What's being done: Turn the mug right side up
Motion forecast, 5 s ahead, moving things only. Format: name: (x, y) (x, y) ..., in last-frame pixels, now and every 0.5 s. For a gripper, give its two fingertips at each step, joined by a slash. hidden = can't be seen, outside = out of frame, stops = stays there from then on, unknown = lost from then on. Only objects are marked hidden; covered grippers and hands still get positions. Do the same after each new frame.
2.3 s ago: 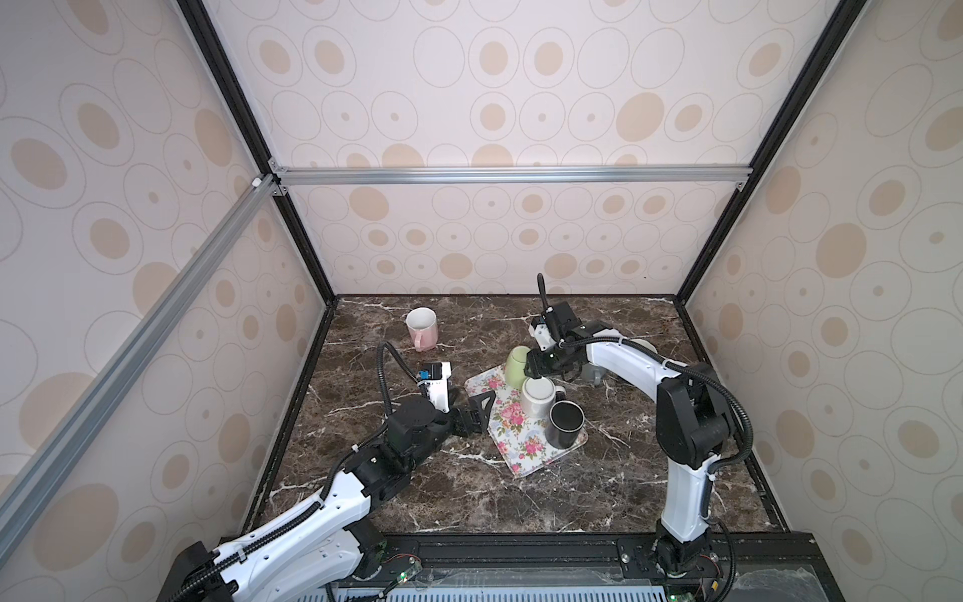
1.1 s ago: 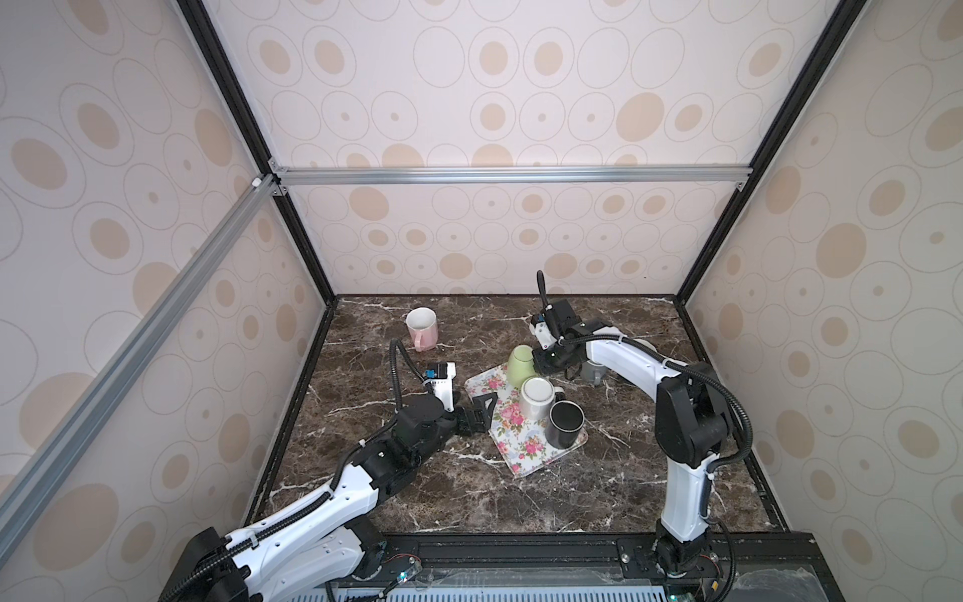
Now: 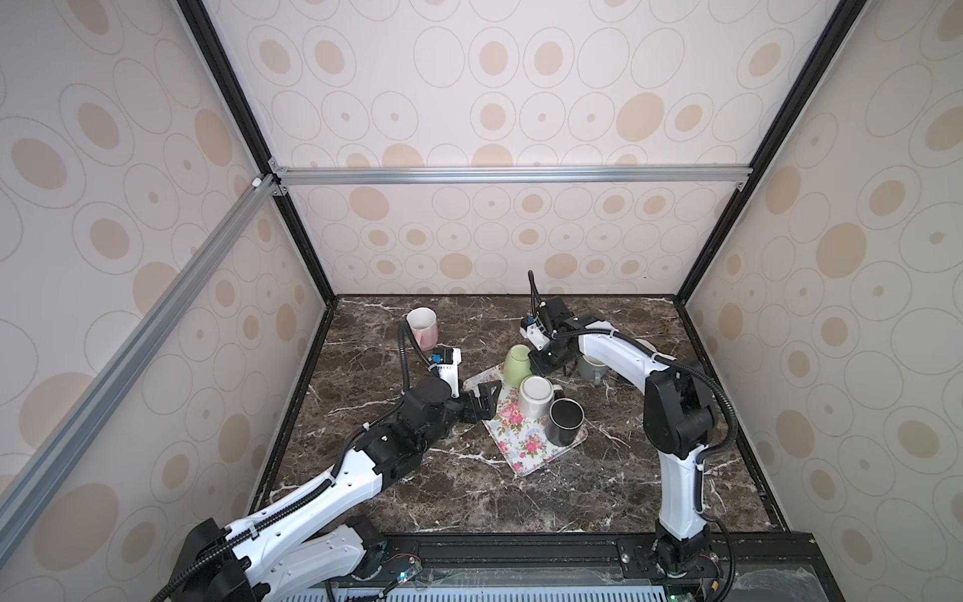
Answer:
light green mug: (518, 366) (515, 363) (510, 363) (506, 359) (506, 353) (513, 344) (520, 337) (524, 329) (528, 323) stops
robot's left gripper: (463, 382)/(500, 384) (467, 382)/(503, 384) (471, 380)/(508, 382) (473, 379)/(509, 381) (478, 379)/(514, 381) (491, 378)/(526, 380) (504, 372)/(536, 373) (518, 364)/(545, 365) (529, 354)/(549, 354) stops
robot's right gripper: (531, 372)/(540, 367) (534, 369)/(538, 366) (527, 368)/(531, 366) (523, 365)/(526, 363) (526, 357)/(529, 357) (534, 349)/(537, 349) (540, 345)/(543, 345) stops

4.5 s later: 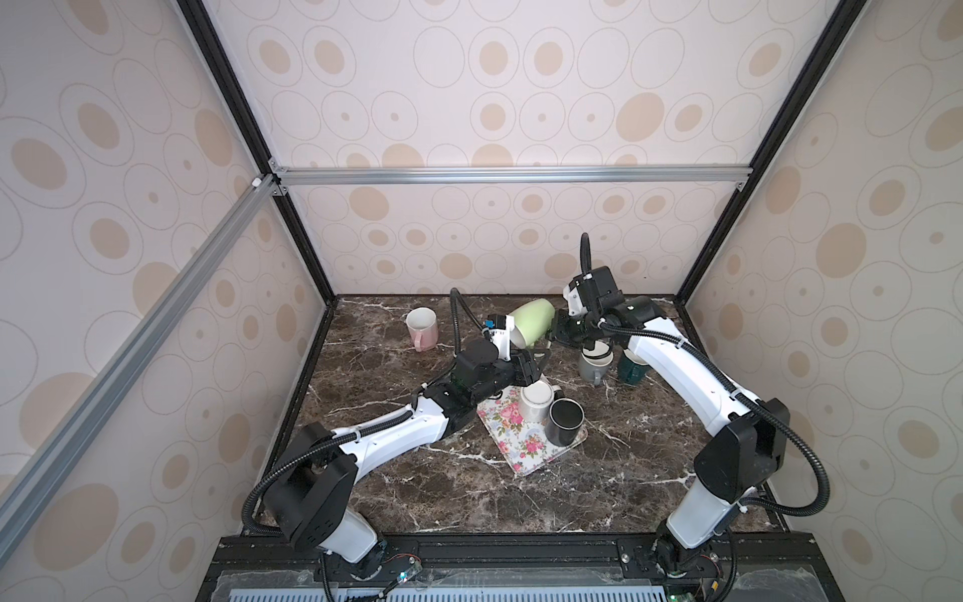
light green mug: (531, 322) (531, 325) (533, 325) (533, 323) (533, 322) (534, 321) (526, 327) (510, 328) (493, 328) (466, 325) (421, 318)
robot's left gripper: (531, 352)/(549, 352) (528, 355)/(546, 355) (531, 354)/(543, 354) (530, 349)/(541, 349) (530, 344)/(537, 344) (531, 342)/(536, 342) (521, 348)/(527, 348) (515, 353)/(520, 352) (497, 354)/(502, 353) (462, 346)/(467, 345) (419, 336)/(424, 334)
robot's right gripper: (546, 336)/(549, 337) (546, 340)/(549, 341) (544, 342)/(547, 343) (545, 340)/(547, 342) (545, 337)/(547, 338) (546, 336)/(548, 338) (539, 336)/(551, 344) (552, 336)/(571, 346) (578, 356)/(610, 365) (593, 381)/(628, 383) (600, 395)/(638, 395)

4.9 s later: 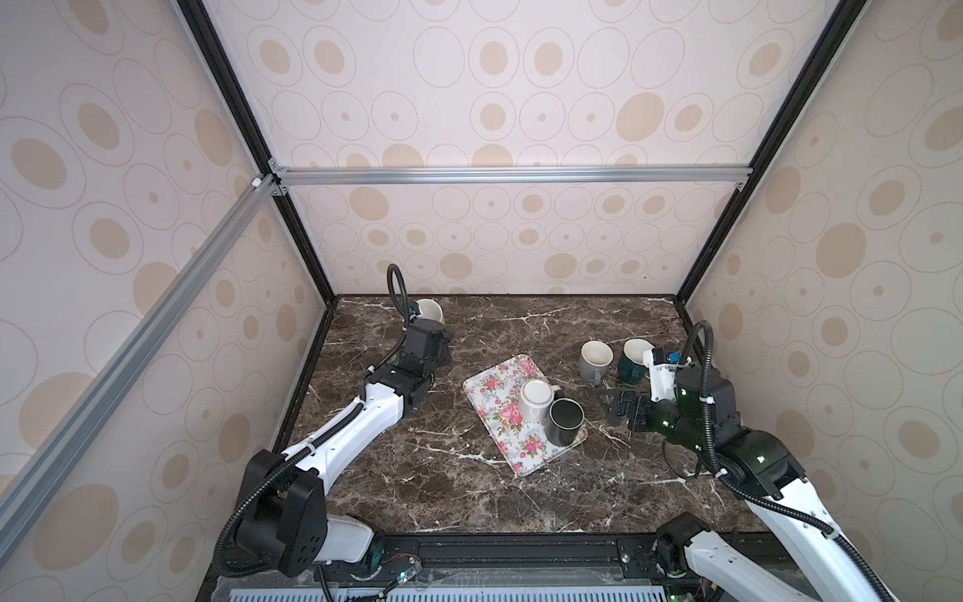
light green mug: (427, 319) (394, 315) hidden hidden hidden hidden hidden (388, 336) stops
robot's left gripper: (425, 339)/(431, 338) (393, 333)/(399, 331) (379, 341)/(384, 339) (388, 350)/(393, 348) (383, 347)/(399, 341) (370, 341)/(403, 327) (376, 347)/(411, 332) (438, 375)/(473, 371) (481, 403)/(497, 402) (487, 401)/(503, 401) (477, 409)/(491, 407)
robot's right gripper: (598, 394)/(636, 395) (604, 396)/(642, 397) (605, 398)/(644, 400) (608, 396)/(649, 399) (608, 397)/(649, 399) (606, 402)/(648, 404) (589, 419)/(625, 420) (588, 440)/(623, 442) (595, 437)/(631, 439) (593, 443)/(626, 445) (592, 441)/(613, 444)

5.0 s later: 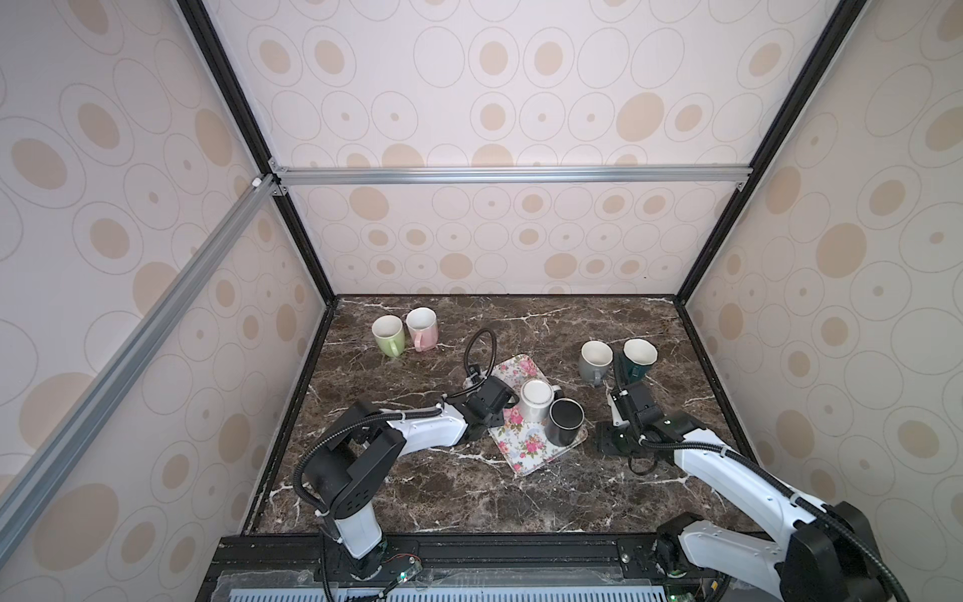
white mug: (536, 400) (536, 400) (537, 394) (552, 388) (559, 389) (560, 390) (560, 390) (560, 390) (556, 388) stops
floral tray: (525, 415) (525, 415) (527, 405) (537, 393) stops
robot's left gripper: (477, 409)/(491, 407) (471, 408)/(478, 406) (477, 386)/(481, 385) (502, 363)/(505, 363) (510, 359)/(519, 361) (489, 338)/(525, 343) (478, 363)/(515, 367) stops
robot's right gripper: (592, 441)/(613, 444) (589, 430)/(601, 432) (585, 427)/(593, 428) (581, 426)/(590, 429) (588, 422)/(603, 425) (584, 397)/(601, 402) (583, 395)/(600, 399) (578, 390)/(594, 394) (573, 387)/(589, 391) (571, 388)/(586, 393) (585, 403)/(601, 407)

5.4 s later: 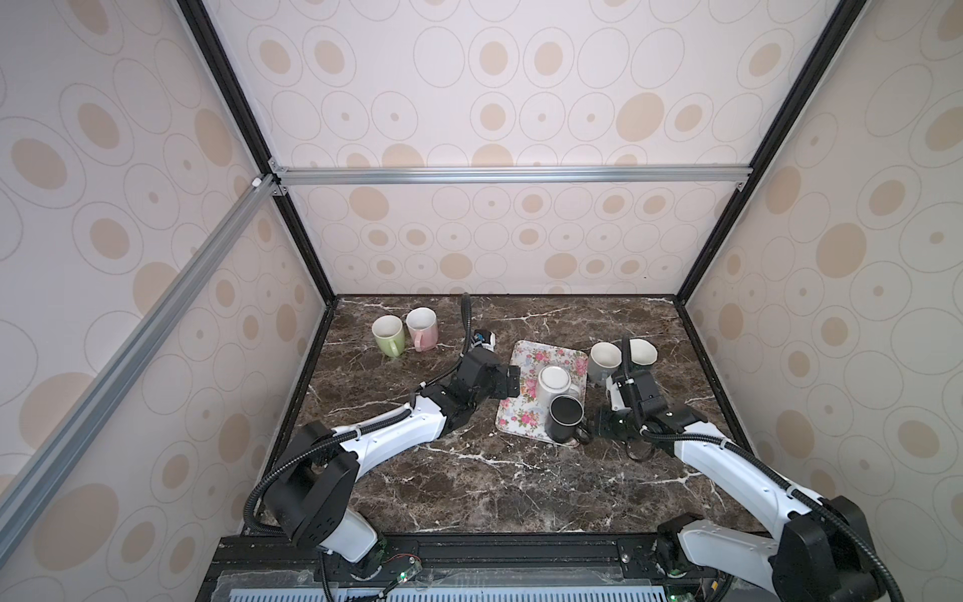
black mug: (564, 420) (564, 420) (563, 418) (562, 417) (561, 415) (560, 414) (558, 413) (556, 412) (551, 411) (544, 404) (540, 385)
robot's right gripper: (587, 423)/(603, 426) (579, 427)/(601, 429) (567, 430)/(586, 428) (573, 430)/(585, 427) (569, 430)/(580, 426) (568, 429)/(579, 424) (570, 428)/(576, 426) (566, 429)/(573, 426) (561, 429)/(568, 428) (555, 424)/(561, 423) (549, 401)/(555, 400)

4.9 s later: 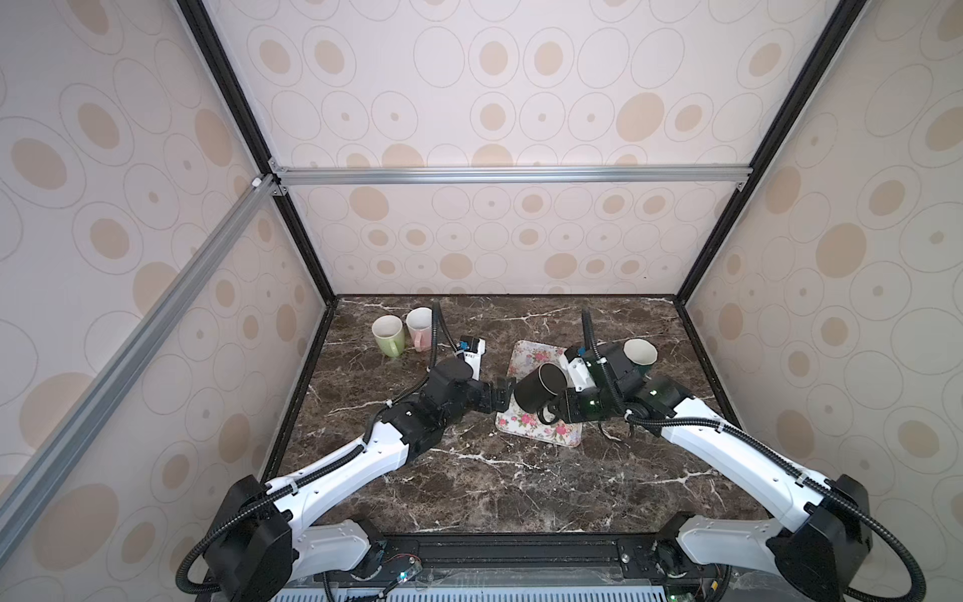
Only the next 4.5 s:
black mug: (540, 388) (540, 370) (541, 361) (542, 354) (542, 353) (539, 349) (537, 343) stops
robot's left gripper: (477, 374)/(514, 381) (482, 380)/(516, 388) (499, 382)/(527, 390) (508, 381)/(534, 387) (512, 378)/(538, 383) (516, 375)/(539, 380) (522, 371)/(541, 375) (527, 368)/(541, 371) stops
robot's right gripper: (549, 407)/(555, 407) (548, 390)/(554, 390) (550, 378)/(555, 379) (549, 375)/(554, 376) (549, 375)/(554, 376) (546, 370)/(550, 371) stops

